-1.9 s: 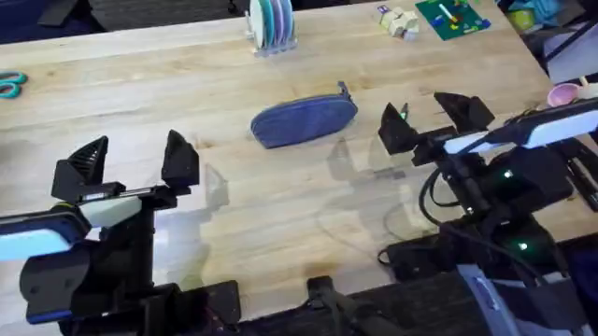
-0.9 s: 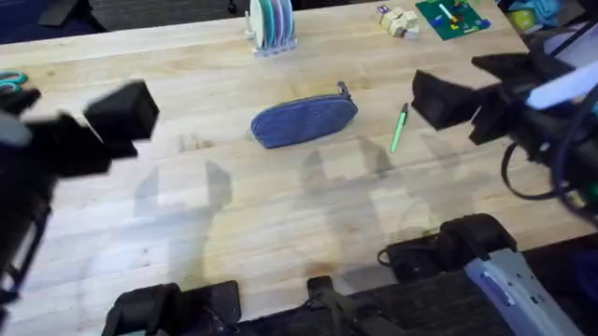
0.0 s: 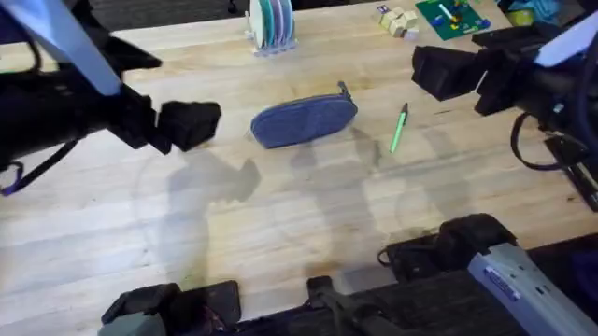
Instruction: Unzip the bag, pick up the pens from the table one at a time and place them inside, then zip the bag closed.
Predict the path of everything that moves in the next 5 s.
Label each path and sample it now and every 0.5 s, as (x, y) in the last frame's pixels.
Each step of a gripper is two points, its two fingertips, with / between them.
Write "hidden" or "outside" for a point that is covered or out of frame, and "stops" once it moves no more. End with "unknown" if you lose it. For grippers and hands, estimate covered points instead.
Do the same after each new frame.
robot's left gripper: (163, 59)/(214, 96) (222, 77)/(247, 123) (260, 97)/(272, 136) (265, 98)/(278, 134) (272, 115)/(273, 115) stops
robot's right gripper: (421, 43)/(477, 33) (421, 44)/(477, 33) (421, 44)/(477, 33) (421, 45)/(476, 34) (419, 49)/(474, 38) (419, 49)/(474, 39) (393, 43)/(438, 41) (347, 60)/(380, 61) (335, 78)/(365, 83) (325, 81)/(353, 85) (330, 85)/(348, 87)

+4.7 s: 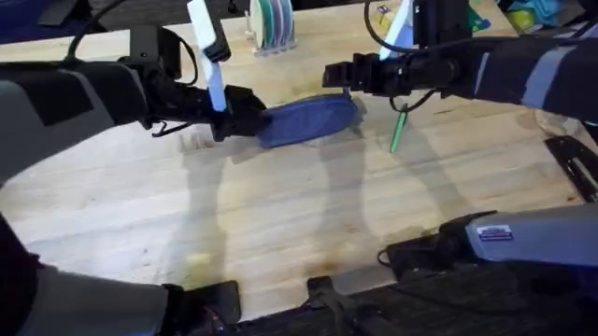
robot's left gripper: (272, 115)/(273, 115) (272, 115)/(273, 115) (272, 115)/(272, 115) (271, 115)/(272, 115) (272, 115)/(272, 115) (272, 115)/(272, 115) (272, 115)/(272, 115) (268, 103)/(277, 127) (265, 99)/(278, 133) (234, 70)/(255, 113) (225, 69)/(248, 112)
robot's right gripper: (326, 81)/(352, 85) (338, 86)/(340, 86) (340, 79)/(340, 79) (325, 76)/(325, 76) (281, 91)/(281, 91) (254, 104)/(254, 104) (247, 94)/(283, 88) (283, 94)/(319, 81) (292, 88)/(327, 62) (320, 91)/(346, 42) (333, 96)/(329, 39)

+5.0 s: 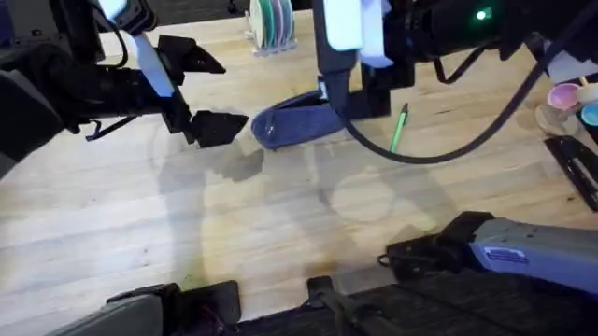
robot's right gripper: (333, 96)/(329, 39) (322, 76)/(322, 76) (314, 93)/(314, 93) (303, 102)/(303, 102) (304, 121)/(298, 97) (308, 124)/(299, 85) (318, 98)/(318, 45) (367, 51)/(409, 19) (418, 73)/(467, 69) (420, 66)/(469, 69) (394, 99)/(434, 109)

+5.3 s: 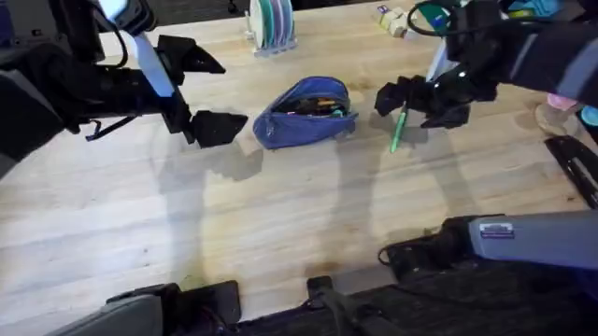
green pen: (399, 128) (400, 127) (397, 107) (384, 62) (349, 43) (314, 75) (316, 103) (318, 112) stops
robot's left gripper: (225, 69)/(248, 112) (225, 69)/(248, 111) (225, 69)/(248, 112) (225, 69)/(248, 112) (225, 69)/(248, 112) (225, 69)/(248, 112) (225, 69)/(248, 112) (225, 69)/(248, 112) (225, 69)/(248, 112) (222, 75)/(244, 117) (223, 86)/(239, 131)
robot's right gripper: (386, 111)/(423, 122) (402, 121)/(404, 121) (397, 114)/(397, 114) (402, 30)/(402, 30) (340, 21)/(340, 21) (309, 87)/(309, 86) (312, 104)/(312, 104) (313, 124)/(306, 97) (314, 127)/(303, 85) (313, 107)/(312, 56) (313, 61)/(349, 15)

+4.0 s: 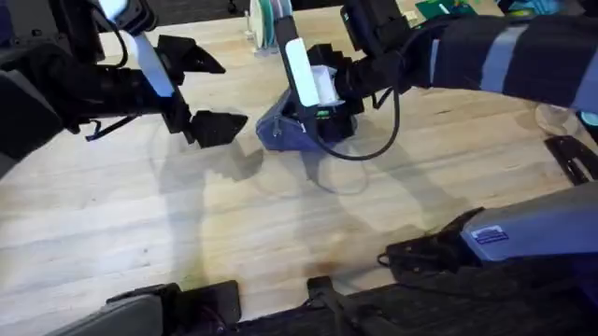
robot's left gripper: (225, 69)/(248, 112) (222, 75)/(244, 117) (223, 86)/(239, 131) (233, 104)/(242, 145) (235, 111)/(244, 151) (235, 112)/(244, 151) (235, 112)/(244, 151) (235, 112)/(244, 151) (235, 112)/(244, 151) (246, 103)/(254, 144) (263, 91)/(271, 132)
robot's right gripper: (314, 127)/(303, 85) (313, 107)/(312, 56) (313, 61)/(349, 15) (319, 78)/(355, 100) (283, 118)/(325, 130) (256, 126)/(300, 131) (243, 115)/(284, 121) (262, 115)/(270, 117) (265, 115)/(265, 115) (265, 97)/(265, 97) (265, 100)/(265, 100)

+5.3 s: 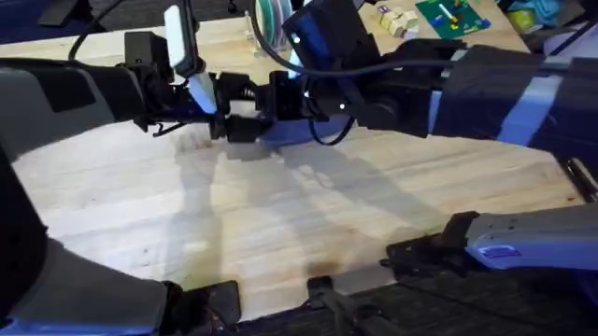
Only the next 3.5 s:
robot's left gripper: (270, 101)/(275, 119) (273, 110)/(273, 110) (273, 110)/(273, 111) (277, 111)/(278, 111) (278, 112)/(278, 112) (274, 111)/(274, 111) (273, 102)/(276, 118) (270, 90)/(279, 130)
robot's right gripper: (265, 100)/(265, 100) (287, 96)/(287, 96) (350, 81)/(350, 81) (375, 84)/(375, 84) (370, 97)/(370, 97) (360, 51)/(395, 67) (365, 59)/(408, 61) (373, 62)/(418, 58)

